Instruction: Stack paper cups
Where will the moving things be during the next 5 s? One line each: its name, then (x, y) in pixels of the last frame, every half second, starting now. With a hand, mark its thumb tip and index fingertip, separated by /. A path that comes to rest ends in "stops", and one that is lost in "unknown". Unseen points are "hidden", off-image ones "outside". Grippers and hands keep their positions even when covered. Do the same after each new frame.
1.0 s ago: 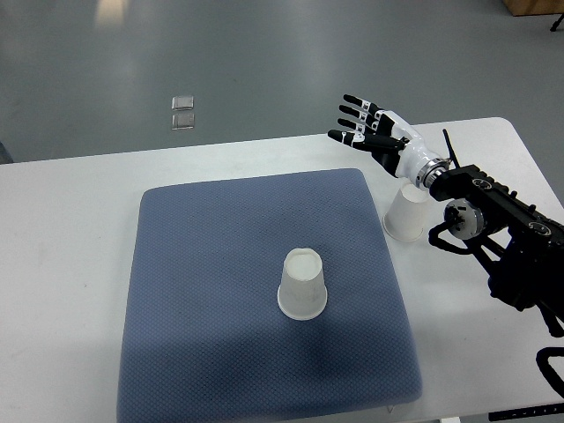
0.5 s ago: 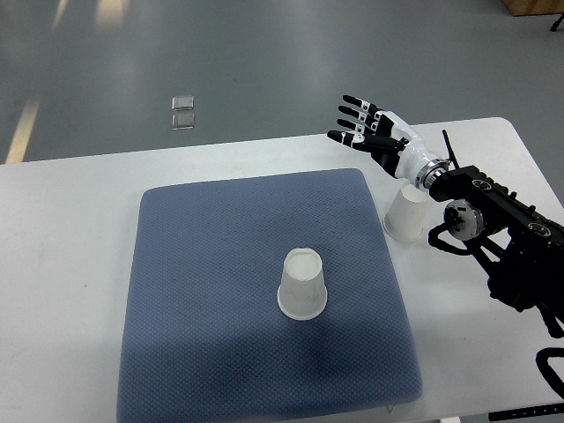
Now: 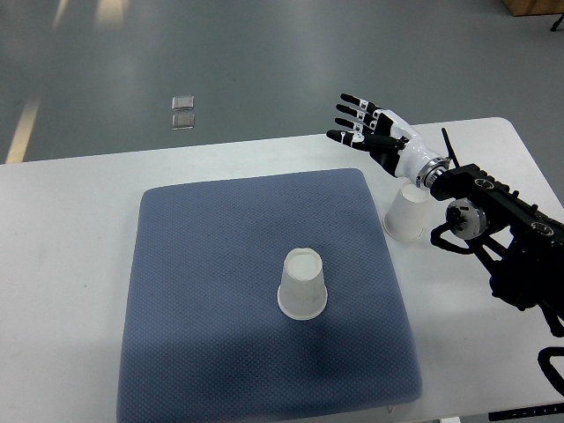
white paper cup: (408, 212) (408, 212) (408, 212) (408, 212) (408, 212) (408, 212) (408, 212) (408, 211) (387, 167) (346, 186) (311, 219)
robot hand: (327, 133)/(335, 120) (336, 125)/(344, 110) (344, 118)/(350, 102) (397, 146)/(401, 108) (429, 178)/(412, 126) (426, 189)/(407, 145) (423, 199)/(401, 164) (419, 210)/(396, 182) (401, 163)/(377, 137) (366, 178)/(330, 151) (334, 208)/(292, 184)

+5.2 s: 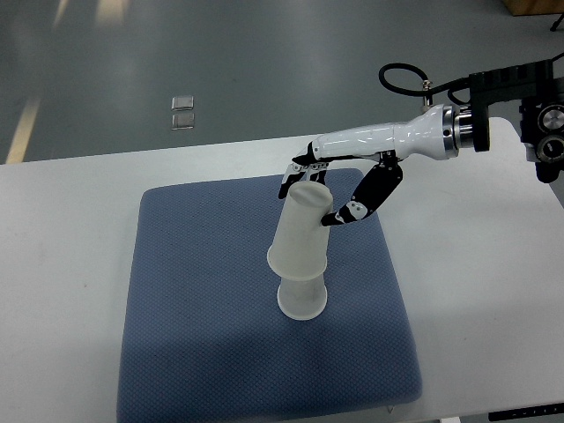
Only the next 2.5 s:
white paper cup: (300, 233) (302, 239) (305, 247) (302, 263) (302, 277) (303, 280)
robot hand: (323, 221)/(280, 197) (321, 229)/(280, 206) (323, 239)/(283, 217) (340, 252)/(275, 209) (337, 223)/(277, 165) (343, 130)/(346, 99)

